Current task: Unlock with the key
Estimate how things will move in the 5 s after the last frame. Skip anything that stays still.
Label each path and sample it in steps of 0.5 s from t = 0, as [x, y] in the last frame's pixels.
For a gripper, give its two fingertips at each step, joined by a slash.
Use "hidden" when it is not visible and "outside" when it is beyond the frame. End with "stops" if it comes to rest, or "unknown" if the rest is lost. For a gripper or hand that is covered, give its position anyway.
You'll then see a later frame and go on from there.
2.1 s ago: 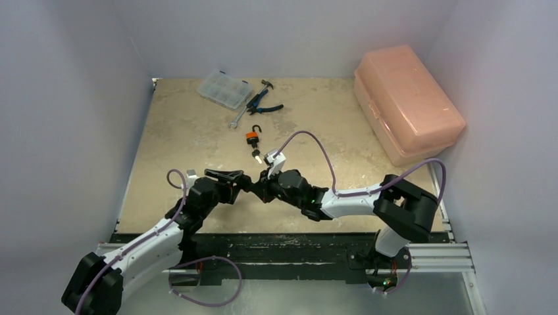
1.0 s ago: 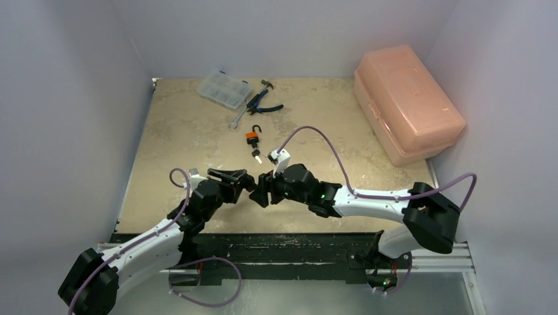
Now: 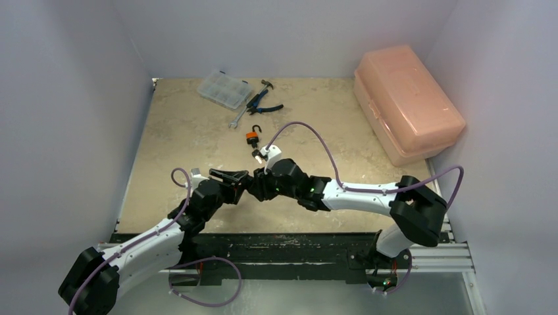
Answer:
black padlock: [245, 181] [245, 181] [245, 181] [245, 180] [246, 178] [250, 173] [255, 165] [257, 162] [258, 163] [260, 170] [260, 170]
black-headed key: [257, 188] [257, 188] [257, 188] [257, 187] [257, 185] [261, 180] [266, 173] [267, 171] [268, 173] [270, 180] [269, 180]
robot's left gripper: [245, 184]/[246, 171] [244, 183]/[246, 171] [244, 183]/[246, 172] [244, 184]/[246, 172] [244, 180]/[246, 168] [249, 174]/[251, 163] [255, 165]/[256, 156] [256, 162]/[257, 153] [258, 165]/[259, 156] [259, 170]/[261, 161] [260, 172]/[262, 163]
robot's right gripper: [249, 190]/[257, 186] [251, 191]/[259, 186] [254, 188]/[258, 186] [255, 189]/[255, 188] [255, 184]/[256, 184] [260, 180]/[260, 179] [265, 173]/[265, 172] [265, 171]/[266, 170] [263, 174]/[272, 169] [268, 180]/[285, 166] [258, 180]/[275, 166]

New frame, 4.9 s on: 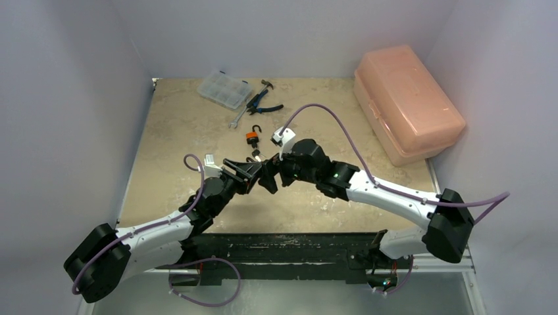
black padlock: [260, 170] [260, 170] [259, 170] [264, 172] [269, 175] [269, 180] [267, 184] [264, 187] [262, 189] stops
black-headed key: [269, 180] [269, 180] [269, 179] [274, 182] [279, 186] [280, 189] [277, 194] [274, 198] [271, 199] stops
robot's left gripper: [260, 172]/[262, 162] [260, 172]/[263, 163] [259, 171]/[262, 162] [258, 172]/[261, 161] [257, 171]/[258, 166] [261, 172]/[263, 168] [264, 171]/[266, 167] [266, 166]/[266, 164] [266, 171]/[267, 171] [265, 168]/[266, 173] [266, 158]/[271, 174]
robot's right gripper: [259, 181]/[277, 166] [258, 181]/[275, 168] [260, 175]/[265, 171] [264, 177]/[270, 173] [269, 182]/[275, 177] [269, 186]/[274, 181] [267, 191]/[272, 186] [263, 196]/[268, 190] [261, 197]/[265, 192] [258, 197]/[260, 191] [258, 199]/[260, 194]

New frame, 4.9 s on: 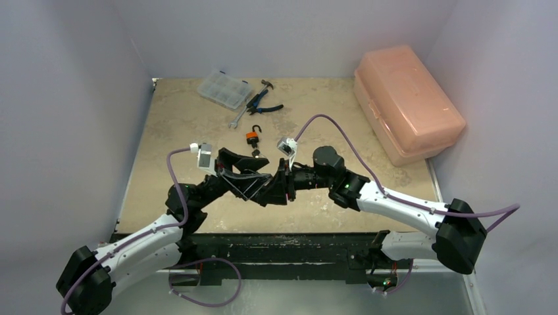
black padlock: [259, 191] [262, 191] [280, 177] [292, 170] [291, 148] stops
black-headed key: [269, 201] [271, 202] [290, 188] [300, 182] [302, 156] stops
robot's left gripper: [267, 160]/[271, 174] [252, 151]/[264, 164] [215, 136]/[239, 141] [195, 139]/[226, 143] [190, 139]/[222, 142] stops
robot's right gripper: [258, 199]/[260, 194] [261, 200]/[263, 195] [278, 184]/[282, 181] [286, 174]/[292, 175] [270, 138]/[281, 147] [274, 138]/[287, 148] [292, 138]/[310, 143] [312, 123]/[335, 124] [339, 121]/[364, 117] [359, 136]/[383, 132] [368, 142]/[391, 142]

